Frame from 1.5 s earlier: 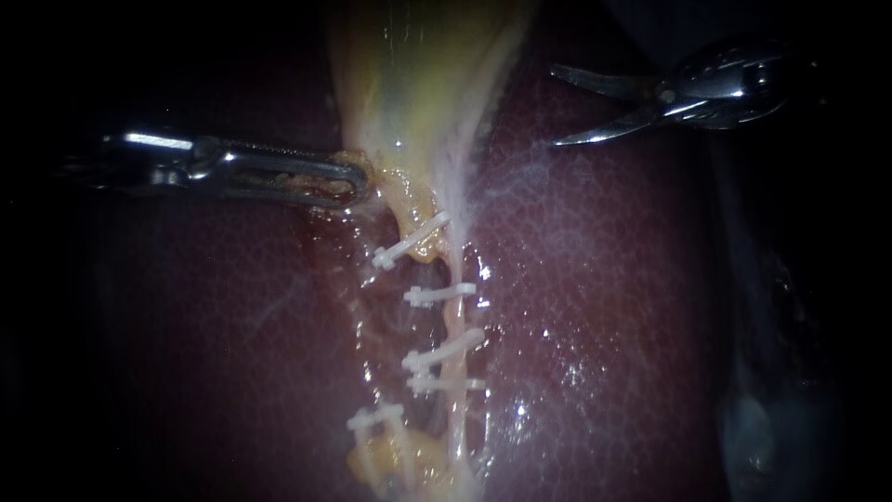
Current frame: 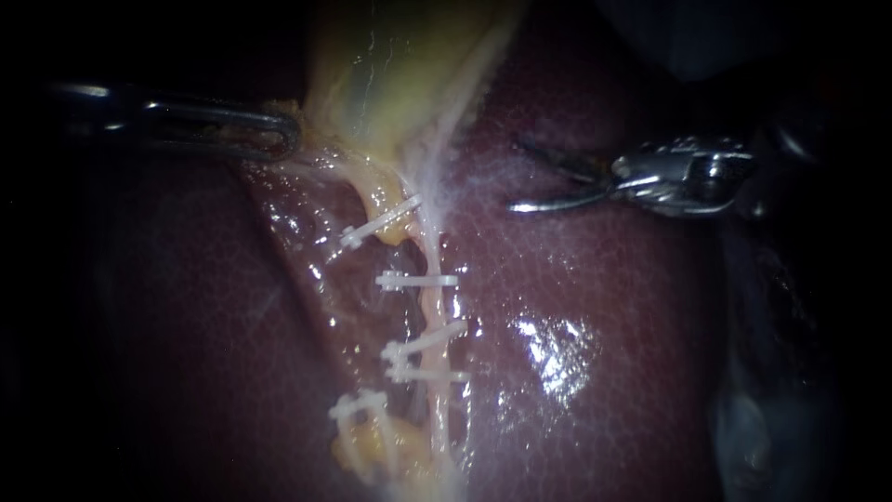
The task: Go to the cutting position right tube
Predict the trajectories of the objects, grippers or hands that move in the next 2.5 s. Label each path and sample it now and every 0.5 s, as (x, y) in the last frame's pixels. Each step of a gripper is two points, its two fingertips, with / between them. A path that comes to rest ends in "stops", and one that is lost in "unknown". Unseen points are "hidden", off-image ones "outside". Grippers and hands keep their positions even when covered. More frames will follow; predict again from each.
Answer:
right gripper: (509, 208)/(513, 141) (491, 311)/(492, 252) (451, 328)/(448, 284) (415, 343)/(408, 309) (390, 348)/(387, 306) (368, 349)/(357, 300)

